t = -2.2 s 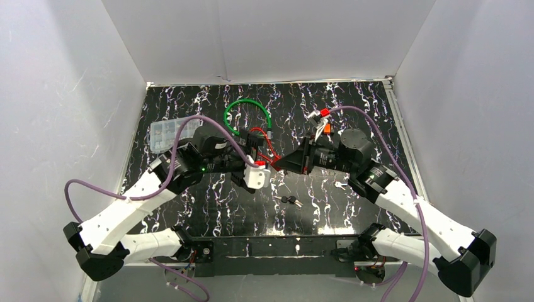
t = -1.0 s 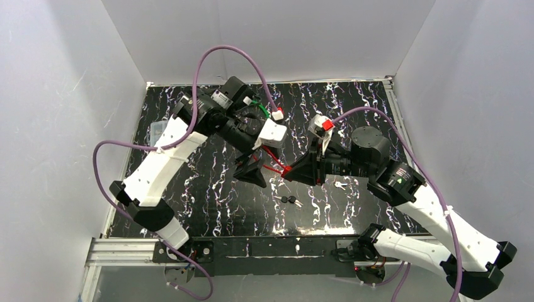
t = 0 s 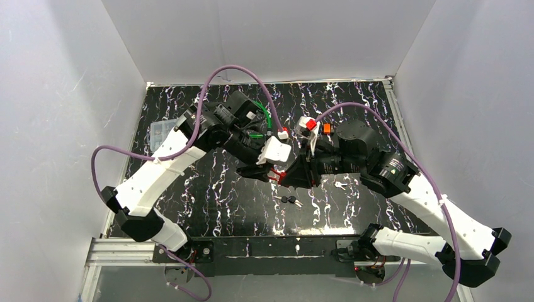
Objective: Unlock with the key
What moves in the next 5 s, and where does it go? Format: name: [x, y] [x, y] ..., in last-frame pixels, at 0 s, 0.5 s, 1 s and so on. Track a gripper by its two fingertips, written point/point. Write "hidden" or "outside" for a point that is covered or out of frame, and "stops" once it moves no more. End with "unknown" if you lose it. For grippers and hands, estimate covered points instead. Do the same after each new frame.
left gripper: [269, 181]/[274, 169] [265, 188]/[271, 161] [262, 195]/[273, 161] [264, 193]/[274, 169] [264, 186]/[270, 170] [264, 181]/[268, 171] [267, 180]/[270, 172] [267, 180]/[270, 172] [267, 180]/[270, 172] [268, 177]/[270, 169] [272, 167]/[272, 159]
right gripper: [279, 184]/[281, 179] [279, 180]/[281, 175] [280, 178]/[281, 173] [284, 183]/[285, 174] [284, 188]/[288, 170] [299, 188]/[302, 173] [285, 180]/[287, 176] [285, 180]/[287, 176] [285, 179]/[287, 176] [287, 176]/[288, 173] [289, 169]/[290, 165]

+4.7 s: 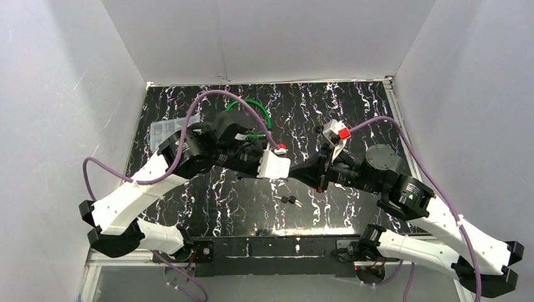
red cable lock: hidden [272, 154] [268, 140] [271, 136] [275, 137] [275, 141] [275, 144] [277, 143] [281, 141] [278, 151] [274, 161]
left gripper: [269, 175]/[270, 168] [274, 161]/[274, 154] [281, 143]/[280, 137] [286, 138]/[285, 133] [292, 138]/[291, 134] [292, 144]/[291, 139] [292, 148]/[291, 143] [288, 150]/[287, 145] [268, 159]/[268, 154] [271, 163]/[270, 155] [274, 167]/[273, 155]
right gripper: [288, 174]/[290, 171] [289, 165]/[290, 161] [293, 155]/[294, 151] [294, 156]/[295, 152] [297, 159]/[299, 154] [295, 158]/[296, 154] [293, 158]/[294, 155] [293, 158]/[294, 155] [296, 154]/[297, 151] [290, 162]/[291, 159] [283, 170]/[285, 166]

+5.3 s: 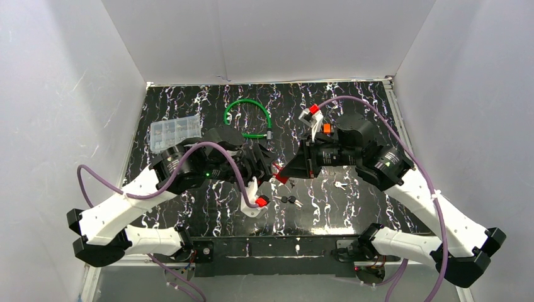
red cable lock: [272, 168] [270, 169] [275, 177] [274, 176] [241, 170] [220, 169] [212, 177] [212, 182] stops
left gripper: [276, 169]/[275, 156] [274, 171]/[274, 158] [275, 169]/[273, 149] [260, 179]/[275, 134] [215, 135]/[234, 114] [199, 119]/[214, 87] [204, 125]/[217, 98] [207, 131]/[220, 107] [209, 140]/[223, 120] [214, 150]/[229, 136] [218, 152]/[234, 143]
right gripper: [279, 174]/[281, 171] [275, 178]/[277, 174] [284, 188]/[285, 184] [285, 187]/[286, 184] [269, 182]/[267, 178] [246, 176]/[241, 173] [244, 186]/[238, 183] [246, 187]/[234, 183] [284, 157]/[271, 152] [326, 118]/[315, 114] [334, 112]/[323, 108]

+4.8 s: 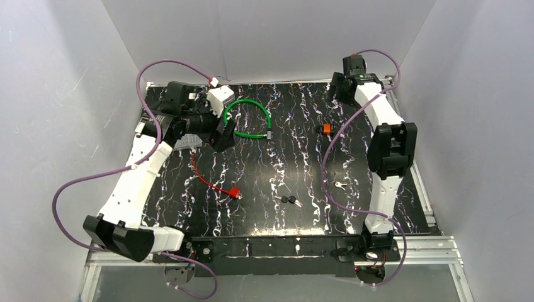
orange padlock: [325, 128] [315, 142] [305, 155] [291, 169] [287, 172] [286, 172] hidden [286, 172] hidden hidden hidden
left gripper: [219, 151]/[234, 143] [218, 154]/[234, 144] [217, 156]/[233, 146] [216, 159]/[233, 148] [214, 169]/[235, 158] [214, 179]/[238, 168] [216, 190]/[240, 181] [219, 207]/[243, 199] [236, 206]/[249, 179] [248, 204]/[252, 166] [249, 203]/[251, 166]
right gripper: [339, 103]/[328, 99] [328, 126]/[315, 121] [316, 148]/[303, 143] [302, 167]/[286, 162] [298, 190]/[284, 187] [296, 205]/[285, 202] [292, 205]/[283, 202] [293, 203]/[287, 199] [292, 202]/[286, 199] [291, 201]/[286, 198] [291, 197]/[286, 195]

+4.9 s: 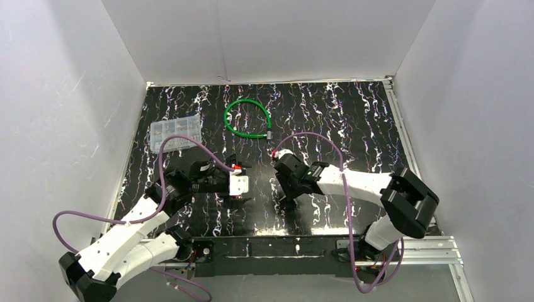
black-headed keys: [286, 200] [284, 195] [283, 191] [281, 179] [281, 186] [279, 186] [277, 184] [275, 184] [273, 185] [270, 194] [267, 203]
left gripper: [249, 203]/[251, 166] [249, 203]/[251, 166] [249, 201]/[252, 165] [254, 186]/[256, 156] [263, 176]/[269, 162] [271, 171]/[275, 164] [273, 169]/[275, 165] [272, 170]/[274, 166] [271, 173]/[272, 168] [266, 184]/[270, 180] [262, 196]/[267, 191]
right gripper: [291, 199]/[286, 197] [290, 193]/[285, 192] [288, 190]/[284, 187] [283, 176]/[284, 172] [279, 180]/[280, 177] [276, 179]/[277, 176] [273, 180]/[274, 177] [272, 180]/[272, 176] [271, 180]/[272, 176] [275, 186]/[277, 176] [279, 192]/[283, 175]

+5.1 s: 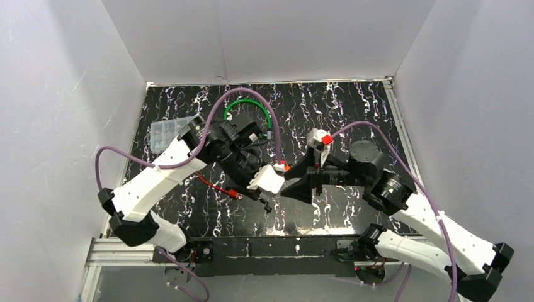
black-headed keys: [266, 205] [274, 201] [275, 197] [279, 196] [290, 197] [308, 200] [327, 197] [333, 197] [335, 199] [328, 201] [315, 202]
left gripper: [261, 199]/[266, 194] [264, 197]/[269, 190] [265, 194]/[270, 187] [266, 190]/[272, 182] [268, 188]/[273, 177] [271, 185]/[275, 171] [281, 182]/[302, 167] [283, 179]/[301, 166] [281, 182]/[293, 177] [280, 188]/[290, 181] [284, 182]/[292, 169]
right gripper: [280, 194]/[284, 175] [269, 198]/[279, 179] [269, 195]/[276, 182] [272, 191]/[274, 187] [285, 192]/[286, 188] [304, 194]/[305, 190] [324, 191]/[325, 187] [331, 191]/[332, 187] [333, 192]/[334, 189] [325, 194]/[326, 191] [311, 194]/[312, 191]

